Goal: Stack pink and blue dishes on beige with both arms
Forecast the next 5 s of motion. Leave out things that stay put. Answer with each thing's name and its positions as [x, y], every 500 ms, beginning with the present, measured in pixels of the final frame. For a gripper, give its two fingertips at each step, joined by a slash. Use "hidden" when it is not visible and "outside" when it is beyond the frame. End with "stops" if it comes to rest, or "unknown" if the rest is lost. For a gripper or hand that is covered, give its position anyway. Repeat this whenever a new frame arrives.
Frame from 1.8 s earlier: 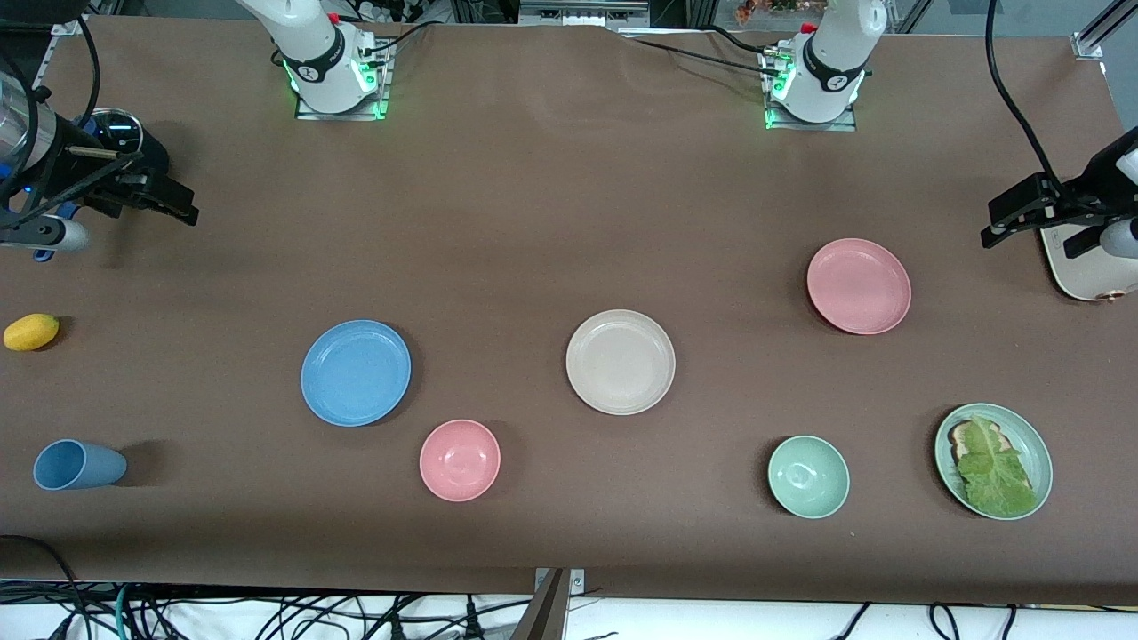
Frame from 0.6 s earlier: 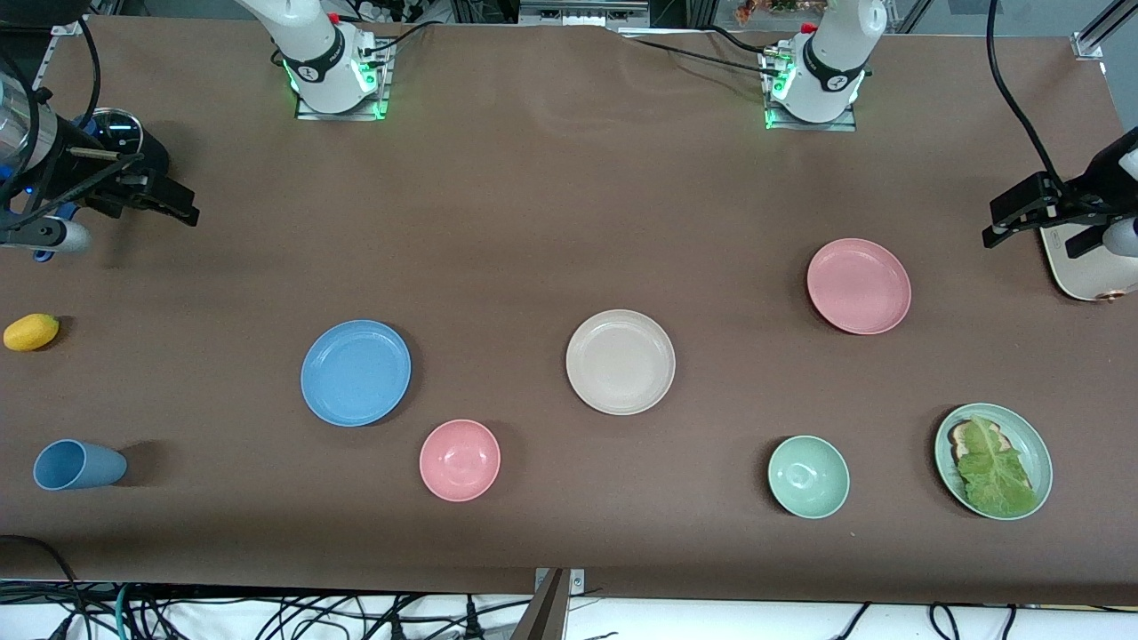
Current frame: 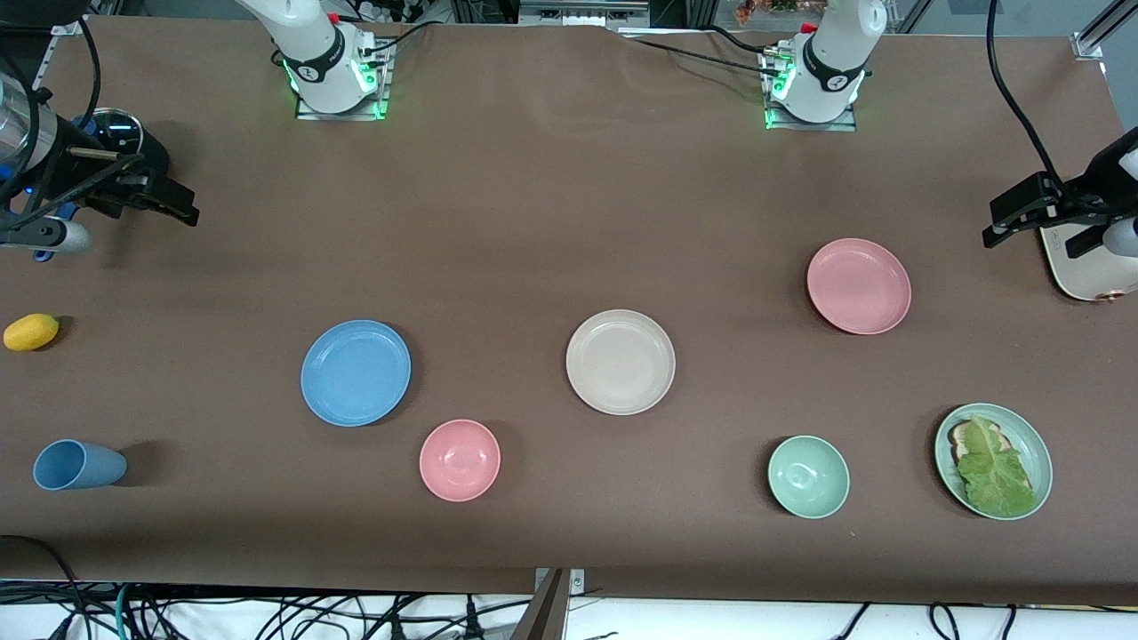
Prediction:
robot's left gripper: [988, 240]/[1064, 249] [988, 240]/[1064, 249] [988, 240]/[1065, 249] [974, 265]/[1045, 273] [925, 320]/[987, 327] [876, 355]/[930, 362] [880, 353]/[931, 358] [880, 297]/[925, 303] [887, 282]/[927, 293] [877, 287]/[914, 298] [879, 293]/[896, 298]
robot's right gripper: [123, 212]/[193, 220] [123, 212]/[193, 220] [123, 212]/[193, 220] [123, 212]/[193, 220] [122, 214]/[192, 221] [115, 216]/[185, 224] [115, 223]/[184, 232] [139, 255]/[204, 263] [189, 306]/[248, 312] [222, 323]/[276, 328] [247, 345]/[297, 350]

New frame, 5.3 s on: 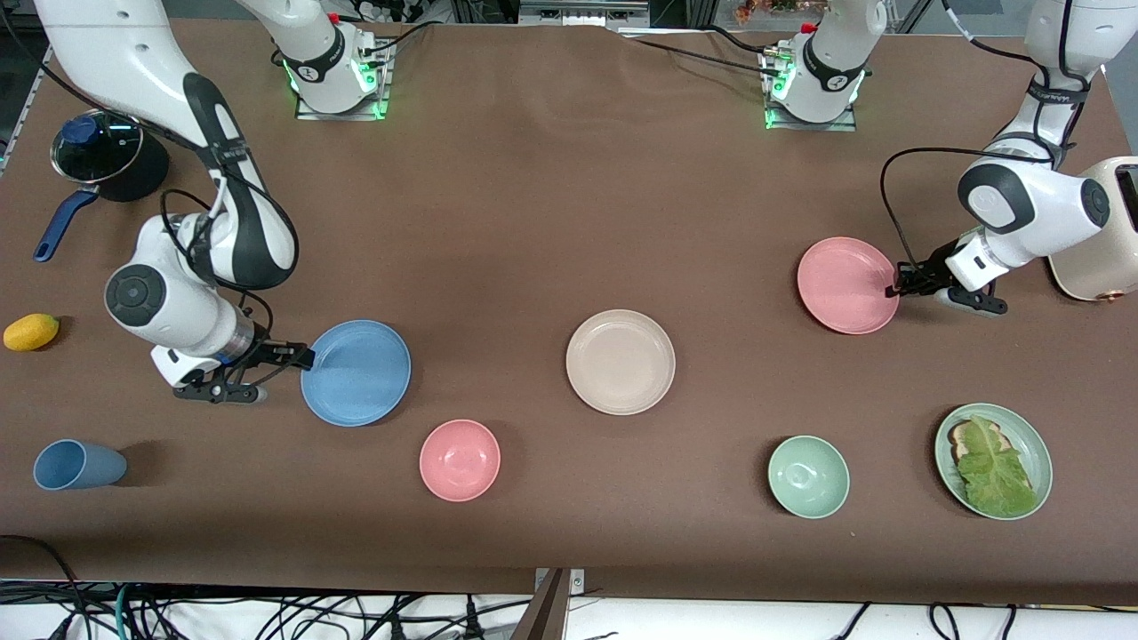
pink plate: [848, 284] [848, 291] [800, 302] [749, 312] [693, 325] [642, 337] [622, 346] [621, 357] stops
blue plate: [356, 373] [356, 373] [356, 373] [356, 373] [353, 373] [348, 373] [347, 375] [345, 377] [344, 379] [405, 366] [534, 333]
robot's left gripper: [886, 295]/[890, 296] [891, 301]/[894, 302] [903, 314]/[906, 315] [819, 317]/[821, 318] [738, 330]/[741, 330] [687, 331]/[689, 331] [666, 335]/[669, 335] [654, 350]/[680, 345] [675, 361]/[723, 353] [759, 362]/[813, 363] [875, 355]/[930, 358]
robot's right gripper: [256, 362]/[305, 366] [264, 374]/[310, 377] [271, 372]/[313, 376] [279, 373]/[311, 376] [285, 374]/[309, 376] [291, 374]/[306, 375] [295, 376]/[300, 376] [292, 376]/[297, 377] [279, 377]/[282, 377] [346, 367]/[348, 366] [477, 325]/[479, 326]

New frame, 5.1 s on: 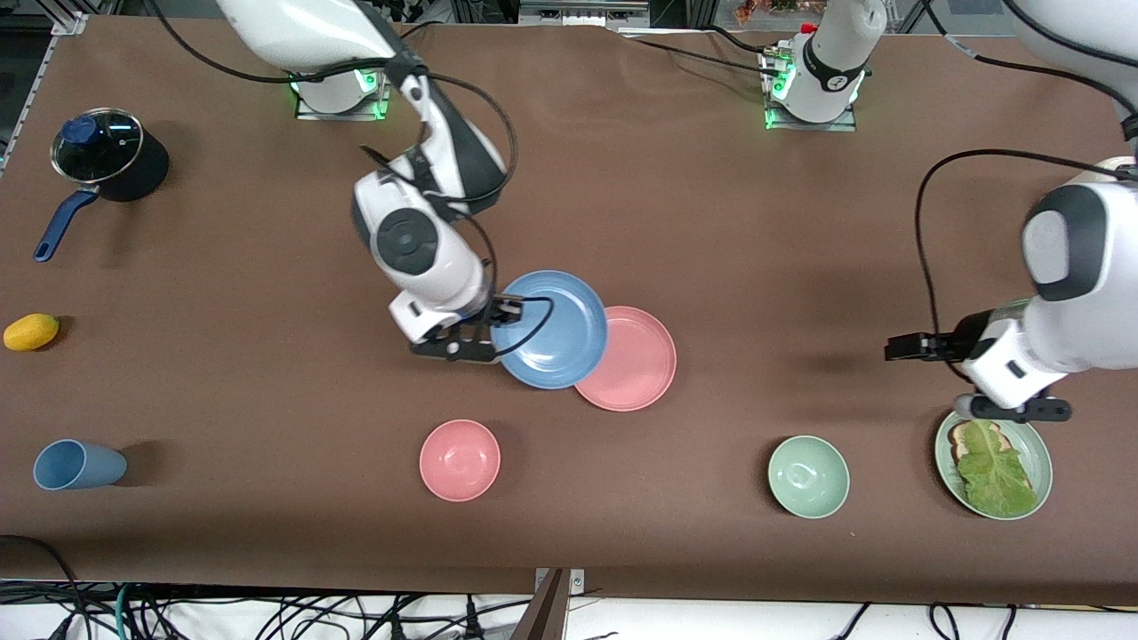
blue plate: [549, 329] [618, 324] [629, 333] [631, 343] stops
robot's left gripper: [886, 354]/[941, 356] [946, 324]/[1010, 328] [1000, 263]/[1074, 270] [1035, 249]/[1101, 254] [996, 222]/[1077, 231] [995, 203]/[1073, 208] [985, 192]/[1061, 197] [983, 194]/[1059, 199] stops
robot's right gripper: [490, 323]/[492, 323] [567, 308]/[569, 309] [577, 316]/[579, 316] [581, 326]/[583, 327] [571, 328]/[586, 333] [526, 338]/[552, 344] [424, 342]/[477, 350] [291, 320]/[354, 324] [210, 279]/[276, 282] [185, 248]/[251, 250] [182, 242]/[247, 245]

